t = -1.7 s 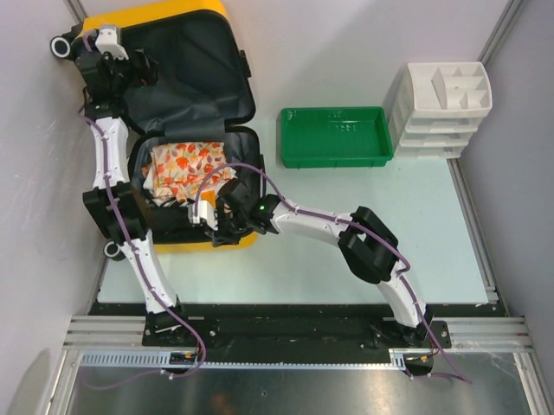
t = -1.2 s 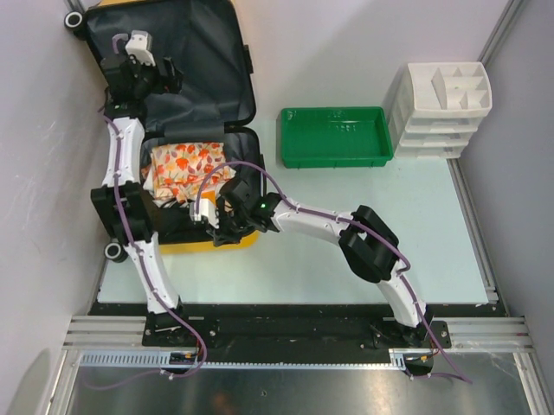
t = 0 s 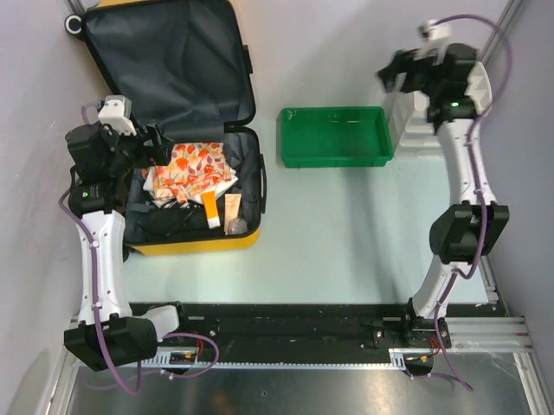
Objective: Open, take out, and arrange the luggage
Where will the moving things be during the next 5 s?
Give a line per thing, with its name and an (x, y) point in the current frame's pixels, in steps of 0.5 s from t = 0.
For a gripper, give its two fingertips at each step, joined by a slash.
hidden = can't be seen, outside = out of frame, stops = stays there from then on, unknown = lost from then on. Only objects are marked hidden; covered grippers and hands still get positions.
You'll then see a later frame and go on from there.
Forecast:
white drawer organizer: (441, 109) (441, 109) (441, 109) (442, 109) (444, 122) (446, 161) (448, 178) (450, 182) stops
orange tube with white cap: (210, 209) (210, 209) (210, 209) (210, 209) (210, 209) (210, 209) (210, 209) (210, 209) (209, 205) (207, 197) (218, 189)
robot's left gripper: (139, 140)/(171, 140) (144, 147)/(174, 146) (144, 153)/(174, 152) (144, 155)/(174, 154) (145, 155)/(175, 154) (149, 160)/(179, 160) (161, 187)/(187, 191) (185, 216)/(205, 214) (201, 220)/(219, 218) (204, 212)/(214, 211) (219, 188)/(229, 190)
robot's right gripper: (376, 74)/(399, 68) (446, 83)/(470, 83) (444, 90)/(462, 89) (441, 101)/(449, 101) (447, 114)/(447, 114) (453, 149)/(453, 149) (445, 154)/(466, 153) (389, 142)/(415, 132) (349, 153)/(372, 140) (337, 154)/(358, 143) (284, 153)/(299, 148)

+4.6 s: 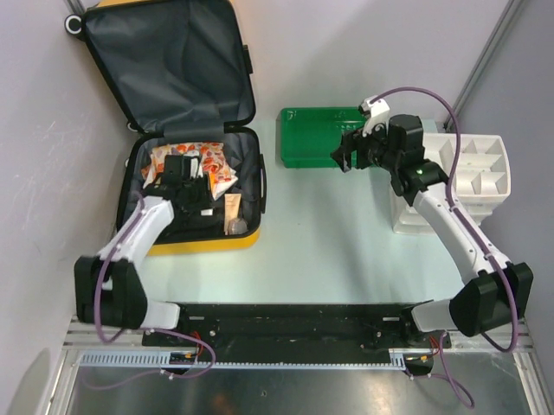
orange tube with white cap: (207, 195) (221, 188) (232, 183) (242, 179) (362, 141) (494, 121) (519, 131) (502, 136) (489, 141) (494, 142) (496, 142)
robot's left gripper: (204, 205)/(214, 204) (225, 191)/(234, 194) (229, 194)/(239, 198) (230, 195)/(241, 200) (230, 191)/(256, 205) (249, 189)/(271, 202) (248, 190)/(270, 202) (250, 193)/(270, 204) (242, 190)/(263, 199) (229, 194)/(252, 196) (223, 201)/(239, 201)
robot's right gripper: (331, 154)/(352, 145) (269, 158)/(282, 152) (237, 179)/(249, 169) (228, 178)/(228, 178) (329, 120)/(330, 120) (537, 112)/(538, 113) (513, 116)/(514, 116) (495, 117)/(496, 117) (485, 120)/(502, 118) (485, 101)/(515, 97) (438, 85)/(466, 75)

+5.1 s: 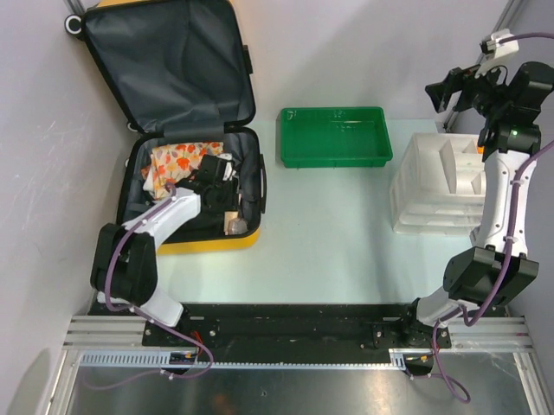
beige tube: (232, 213) (232, 213) (232, 197) (234, 181) (250, 174) (267, 167) (298, 158) (415, 135) (487, 121) (474, 128) (468, 135)
robot's left gripper: (221, 206)/(236, 207) (225, 212)/(239, 212) (234, 208)/(241, 209) (232, 174)/(241, 176) (249, 173)/(259, 177) (252, 174)/(263, 177) (240, 169)/(268, 180) (249, 170)/(274, 181) (253, 170)/(278, 181) (248, 173)/(273, 183) (221, 189)/(245, 196)
robot's right gripper: (428, 87)/(456, 76) (423, 92)/(450, 82) (414, 96)/(440, 87) (329, 127)/(346, 117) (264, 153)/(277, 146) (252, 161)/(257, 159) (300, 133)/(300, 133) (487, 85)/(487, 85) (510, 106)/(510, 106) (487, 112)/(487, 112) (467, 111)/(493, 113)

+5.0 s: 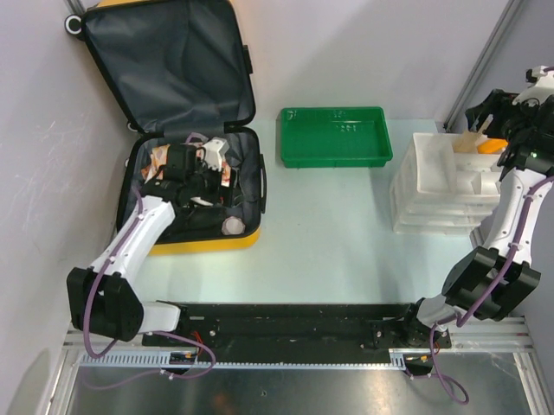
pink octagonal jar: (233, 226) (233, 226) (233, 226) (235, 218) (238, 208) (241, 197) (262, 193) (278, 192) (288, 184) (301, 166) (316, 131)
robot's left gripper: (220, 189)/(244, 197) (200, 210)/(221, 224) (216, 212)/(228, 228) (231, 219)/(239, 234) (231, 206)/(235, 212) (236, 189)/(240, 194) (268, 180)/(270, 189) (282, 185)/(282, 196) (281, 182)/(282, 192) (258, 152)/(270, 183) (245, 145)/(263, 166)
robot's right gripper: (467, 110)/(493, 113) (410, 85)/(440, 76) (365, 120)/(389, 110) (368, 120)/(393, 109) (367, 120)/(391, 109) (340, 134)/(358, 120) (300, 172)/(305, 148) (294, 214)/(289, 179) (287, 197)/(287, 183) (303, 180)/(306, 169) (325, 135)/(330, 124)

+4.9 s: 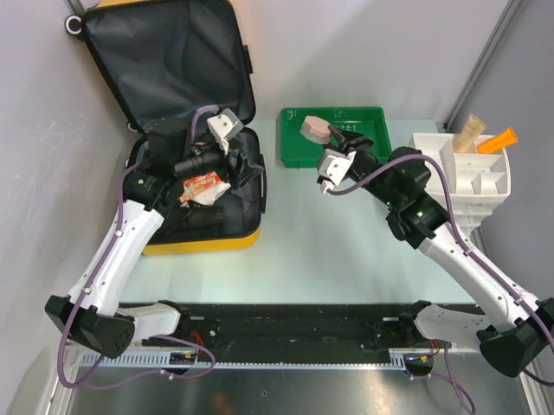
pink octagonal jar: (316, 130) (318, 146) (359, 145) hidden hidden hidden hidden hidden (430, 163) hidden hidden
robot's left gripper: (245, 144)/(263, 167) (244, 148)/(265, 170) (247, 151)/(268, 171) (258, 159)/(276, 177) (259, 160)/(277, 178) (257, 162)/(276, 179) (257, 161)/(276, 179) (256, 161)/(275, 178) (250, 160)/(270, 176) (205, 164)/(228, 175) (196, 187)/(216, 202)
robot's right gripper: (323, 137)/(329, 126) (331, 148)/(337, 142) (340, 161)/(343, 157) (441, 155)/(453, 147) (453, 157)/(460, 147) (440, 159)/(445, 149) (439, 164)/(443, 154) (436, 181)/(447, 152) (430, 181)/(452, 154) (368, 175)/(387, 153) (354, 193)/(370, 176)

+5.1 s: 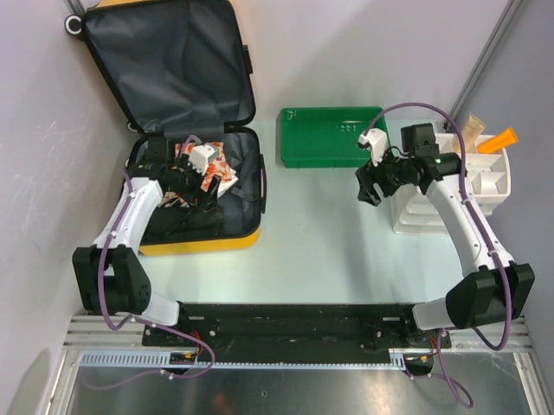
white drawer organizer: (450, 182) (450, 182) (450, 182) (450, 182) (450, 182) (450, 182) (448, 174) (442, 149) (439, 145) (448, 162) (457, 157)
orange tube with white cap: (496, 142) (496, 142) (496, 142) (496, 142) (496, 142) (496, 142) (491, 130) (477, 98) (467, 89) (493, 117) (505, 123)
beige tube: (468, 135) (468, 135) (468, 135) (468, 135) (468, 135) (468, 135) (465, 125) (454, 97) (448, 90) (463, 111) (467, 107)
pink octagonal jar: hidden (430, 163) (430, 163) (430, 163) (430, 163) (430, 163) (430, 154) (428, 130) (425, 125) (433, 139) (441, 134)
robot's left gripper: (197, 190)/(217, 204) (209, 185)/(228, 198) (213, 186)/(230, 199) (213, 189)/(231, 201) (214, 189)/(232, 201) (217, 189)/(235, 200) (217, 191)/(235, 202) (216, 186)/(235, 196) stops
robot's right gripper: (360, 197)/(375, 181) (416, 202)/(444, 197) (458, 187)/(473, 187) (455, 177)/(467, 177) (464, 172)/(479, 171) (450, 174)/(466, 173) (453, 170)/(453, 170) (451, 140)/(451, 140) (450, 131)/(450, 131) (456, 158)/(456, 158) (461, 148)/(461, 148)

